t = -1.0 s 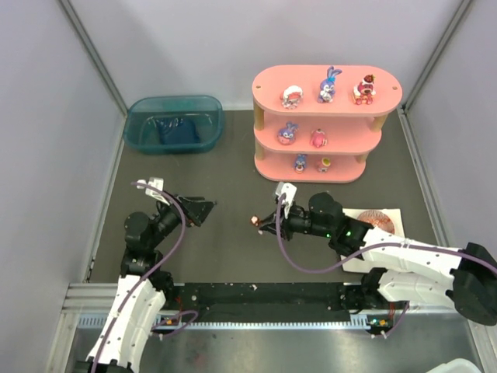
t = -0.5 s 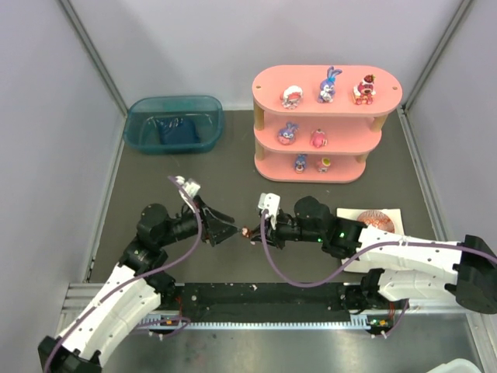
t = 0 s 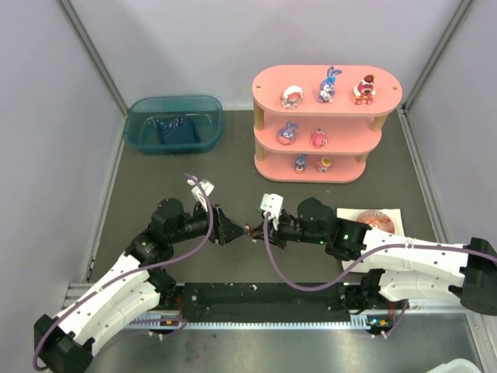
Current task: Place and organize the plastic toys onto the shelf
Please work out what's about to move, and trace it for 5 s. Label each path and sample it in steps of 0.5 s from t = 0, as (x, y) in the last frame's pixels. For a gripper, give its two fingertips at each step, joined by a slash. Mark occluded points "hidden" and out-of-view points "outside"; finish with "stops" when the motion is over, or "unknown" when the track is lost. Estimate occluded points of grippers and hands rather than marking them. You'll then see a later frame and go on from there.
small brown toy figurine: (250, 232) (252, 233) (253, 234) (254, 236) (255, 239) (239, 218) (231, 205) (231, 207) (231, 208) (231, 208) (238, 207)
robot's left gripper: (238, 225)/(248, 231) (245, 225)/(250, 228) (248, 227)/(252, 229) (250, 230)/(253, 232) (252, 233)/(254, 236) (230, 213)/(235, 217) (224, 202)/(231, 207) (227, 203)/(233, 209) (229, 204)/(235, 211) (228, 205)/(234, 211) (224, 201)/(241, 222)
robot's right gripper: (252, 233)/(253, 232) (254, 233)/(254, 232) (254, 234)/(255, 233) (255, 235)/(255, 234) (255, 240)/(260, 224) (264, 207)/(277, 202) (248, 200)/(249, 211) (234, 201)/(233, 210) (233, 203)/(232, 210) (233, 205)/(232, 210) (240, 203)/(239, 207)

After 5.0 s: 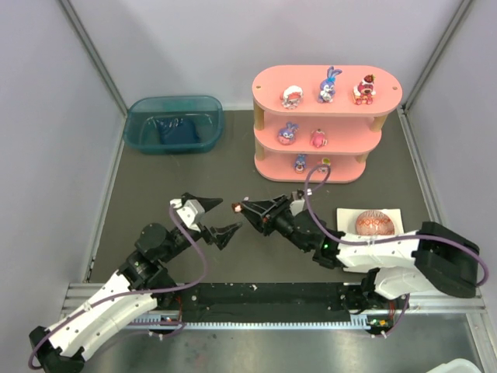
small brown toy figurine: (239, 207) (302, 185) (344, 166) (348, 149) (348, 141) stops
robot's left gripper: (223, 200)/(241, 222) (218, 199)/(237, 219) (215, 197)/(235, 216) (212, 196)/(234, 213) (212, 196)/(233, 213) (212, 197)/(234, 213) (211, 196)/(233, 212) (211, 196)/(233, 212) (210, 196)/(232, 212) (209, 196)/(231, 211) (194, 198)/(220, 202)
robot's right gripper: (241, 202)/(241, 206) (300, 182)/(303, 184) (342, 165)/(348, 165) (346, 147)/(351, 146) (345, 138)/(351, 137) (347, 136)/(352, 135) (346, 137)/(352, 136) (346, 139)/(351, 138) (342, 140)/(354, 138) (339, 139)/(360, 136) (349, 161)/(377, 160)

